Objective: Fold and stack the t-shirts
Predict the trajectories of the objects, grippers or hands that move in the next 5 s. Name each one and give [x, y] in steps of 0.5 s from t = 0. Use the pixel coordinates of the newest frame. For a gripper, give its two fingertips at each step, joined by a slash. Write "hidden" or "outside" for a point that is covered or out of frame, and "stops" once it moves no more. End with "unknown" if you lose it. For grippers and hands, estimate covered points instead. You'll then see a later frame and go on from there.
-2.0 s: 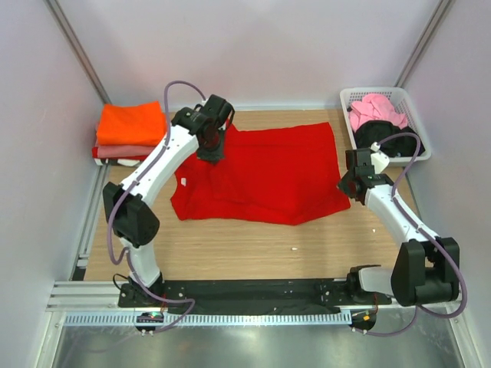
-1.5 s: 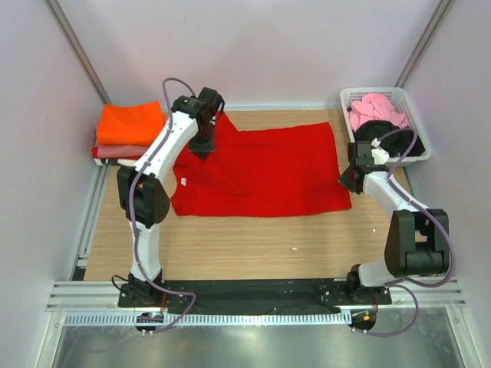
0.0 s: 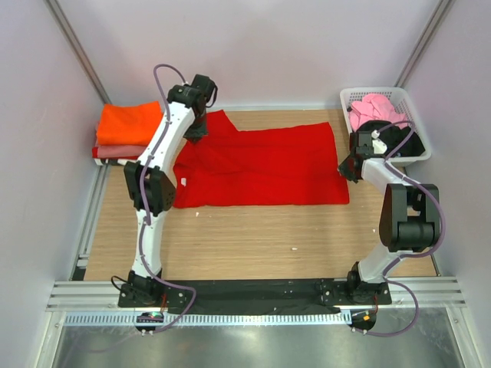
red t-shirt: [259, 163] [259, 162] [259, 162] [259, 162] [259, 162] [258, 162] [257, 164] [255, 167] [253, 168] stops
robot's left gripper: [193, 142]/[193, 142] [191, 139]/[191, 139] [189, 147]/[192, 147] [170, 157]/[195, 150] [179, 206]/[199, 196] [190, 200]/[191, 200] [186, 212]/[186, 212] [185, 214]/[185, 214] [183, 217]/[184, 217] [173, 223]/[189, 214] [169, 200]/[189, 189]
robot's right gripper: [345, 174]/[345, 174] [345, 171]/[345, 171] [337, 170]/[343, 175] [339, 150]/[359, 165] [248, 151]/[267, 150] [211, 174]/[228, 167] [202, 178]/[218, 170] [202, 183]/[216, 173] [219, 155]/[235, 146] [257, 139]/[279, 133] [287, 178]/[310, 180]

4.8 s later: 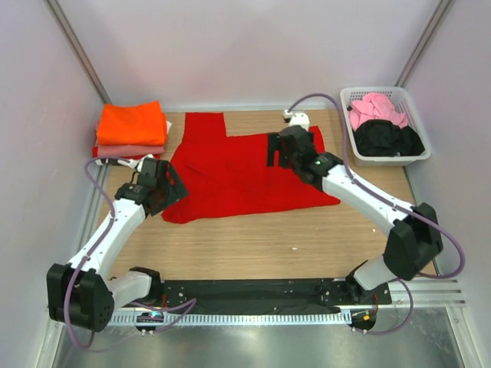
red t-shirt: [250, 169] [250, 169] [251, 175] [254, 185] [254, 185] [254, 185] [254, 185] [254, 184] [254, 184] [255, 187] [255, 189]
robot's left gripper: [164, 207]/[185, 194] [181, 208]/[196, 199] [181, 215]/[197, 207] [173, 212]/[195, 200] [180, 122]/[198, 112] [184, 130]/[200, 122] [194, 129]/[203, 123] [203, 128]/[203, 128] [196, 105]/[196, 105] [207, 125]/[207, 125] [202, 132]/[202, 132]
robot's right gripper: [271, 155]/[297, 154] [296, 192]/[316, 196] [303, 199]/[322, 210] [310, 202]/[332, 215] [308, 190]/[332, 200] [308, 194]/[331, 203] [307, 196]/[330, 205] [307, 199]/[330, 208] [303, 184]/[328, 193] [299, 134]/[320, 142] [313, 138]/[331, 145]

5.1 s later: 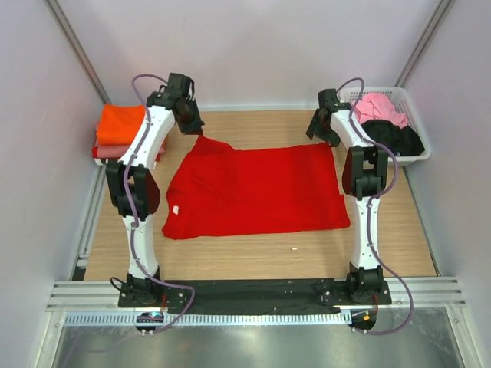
red t-shirt: [255, 189] [255, 189] [255, 189] [256, 190] [257, 197] [257, 203] [258, 204] [258, 205] [258, 205] [251, 201] [234, 203]
robot's left gripper: [202, 133]/[202, 133] [200, 133]/[200, 133] [196, 131]/[196, 131] [186, 132]/[186, 132] [187, 161]/[187, 161] [182, 177]/[182, 177] [176, 198]/[177, 198] [159, 209]/[187, 200] [182, 220]/[206, 211] [202, 177]/[225, 171] [227, 149]/[251, 145]
robot's right gripper: [313, 139]/[330, 146] [319, 146]/[324, 148] [321, 147]/[322, 148] [323, 145]/[324, 146] [327, 162]/[328, 162] [333, 172]/[334, 173] [330, 185]/[351, 192] [320, 169]/[342, 177] [287, 190]/[308, 193] [250, 225]/[272, 223] [244, 214]/[272, 212]

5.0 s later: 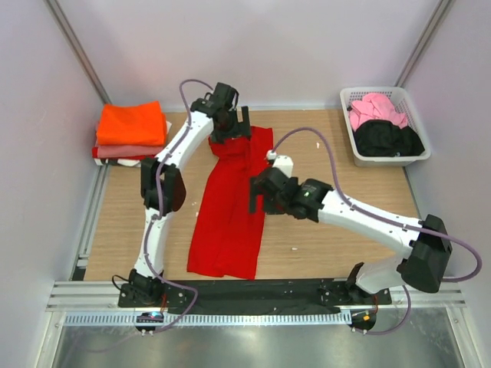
red t-shirt: [232, 203] [232, 203] [235, 200] [244, 184] [244, 184] [243, 185] [244, 184] [247, 182] stops
robot's left gripper: [226, 143]/[250, 138] [189, 173]/[216, 166] [192, 229]/[217, 221] [191, 238]/[216, 230] [187, 238]/[213, 231] [185, 222]/[205, 214] [198, 222]/[207, 218] [217, 234]/[217, 234] [203, 239]/[225, 229] [196, 241]/[220, 232] [196, 248]/[218, 239]
robot's right gripper: [251, 206]/[279, 205] [239, 152]/[257, 151] [228, 150]/[239, 149] [239, 133]/[254, 134] [243, 132]/[265, 132] [285, 154]/[300, 158] [281, 154]/[285, 156] [277, 146]/[277, 146] [273, 144]/[290, 148] [272, 216]/[287, 218] [275, 245]/[286, 247]

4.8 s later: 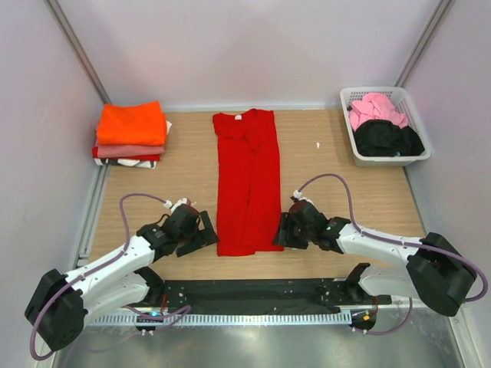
red t-shirt: [249, 182] [249, 182] [249, 182] [252, 184] [254, 186] [252, 171] [251, 161] stops
robot's left gripper: [195, 248]/[217, 239] [199, 248]/[219, 240] [215, 247]/[224, 243] [230, 247]/[230, 247] [231, 247]/[231, 247] [232, 205]/[232, 205] [225, 177]/[225, 177] [225, 168]/[225, 168] [219, 169]/[227, 165] [196, 174]/[218, 166] [200, 206]/[219, 201]
robot's right gripper: [273, 242]/[285, 244] [276, 242]/[283, 244] [281, 242]/[281, 242] [287, 245]/[287, 245] [291, 241]/[291, 241] [283, 200]/[283, 200] [280, 167]/[281, 167] [279, 160]/[280, 160] [272, 157]/[285, 159] [275, 161]/[296, 163] [245, 177]/[262, 175]

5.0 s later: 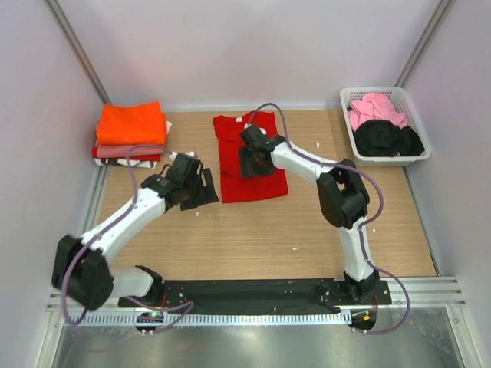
robot's left gripper: [198, 205]/[217, 199] [174, 209]/[197, 203] [175, 210]/[198, 205] [174, 209]/[196, 205] [171, 208]/[192, 203] [171, 208]/[192, 203] [171, 208]/[193, 203] [197, 213]/[216, 207] [205, 203]/[222, 198] [202, 204]/[221, 198] [211, 198]/[228, 193]
robot's right gripper: [245, 177]/[262, 176] [244, 171]/[260, 169] [244, 141]/[262, 139] [238, 165]/[253, 162] [238, 181]/[251, 178] [240, 169]/[253, 166] [251, 153]/[268, 151] [278, 167]/[281, 168] [282, 189]/[283, 189] [274, 187]/[286, 191] [286, 187]/[300, 191]

